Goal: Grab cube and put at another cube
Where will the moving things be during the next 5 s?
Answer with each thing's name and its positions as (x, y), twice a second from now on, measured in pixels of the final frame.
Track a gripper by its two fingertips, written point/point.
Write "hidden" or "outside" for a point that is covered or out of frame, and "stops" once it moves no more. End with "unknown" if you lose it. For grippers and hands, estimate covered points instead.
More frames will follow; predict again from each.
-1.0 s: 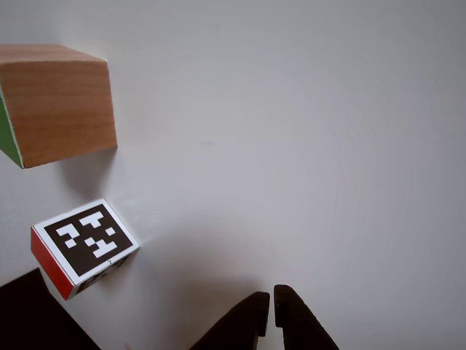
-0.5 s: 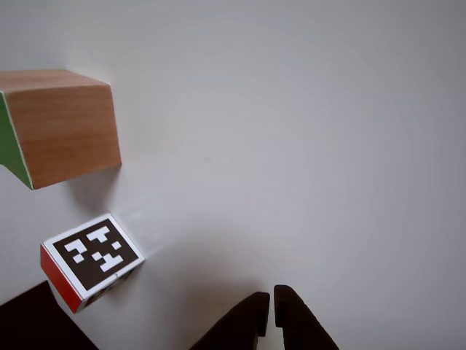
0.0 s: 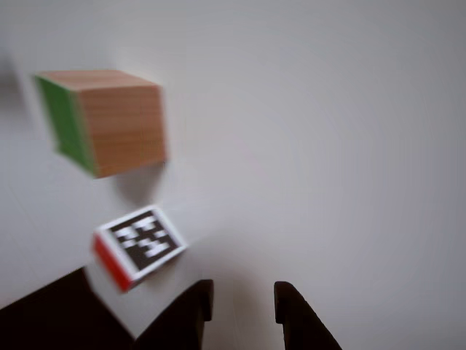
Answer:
wooden cube with green top: (104, 121) (138, 144) (166, 153) (212, 197) (202, 243) (193, 290) (194, 304) (199, 310) (203, 317) stops
gripper: (208, 281)/(280, 282) (169, 279)/(280, 282) (134, 282)/(280, 281) (85, 290)/(280, 281) (84, 291)/(281, 281) (84, 291)/(281, 281) (94, 289)/(282, 282) (107, 287)/(282, 282) (120, 285)/(283, 282) stops

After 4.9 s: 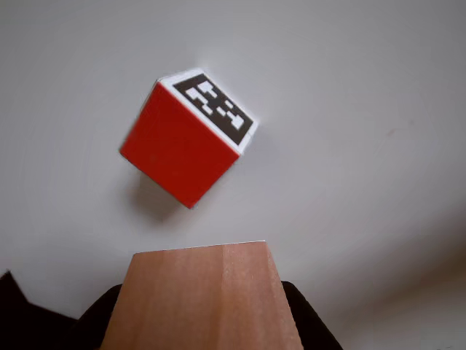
wooden cube with green top: (204, 318) (204, 318) (204, 318) (202, 317) (192, 313) (165, 307) (130, 301) (96, 295) (64, 278) (38, 286) (50, 312)
gripper: (122, 284)/(283, 282) (122, 284)/(283, 282) (122, 284)/(283, 282) (121, 283)/(283, 281) (77, 292)/(281, 281) (92, 298)/(279, 282) (162, 295)/(279, 283) (232, 293)/(279, 285) (263, 293)/(279, 286) stops

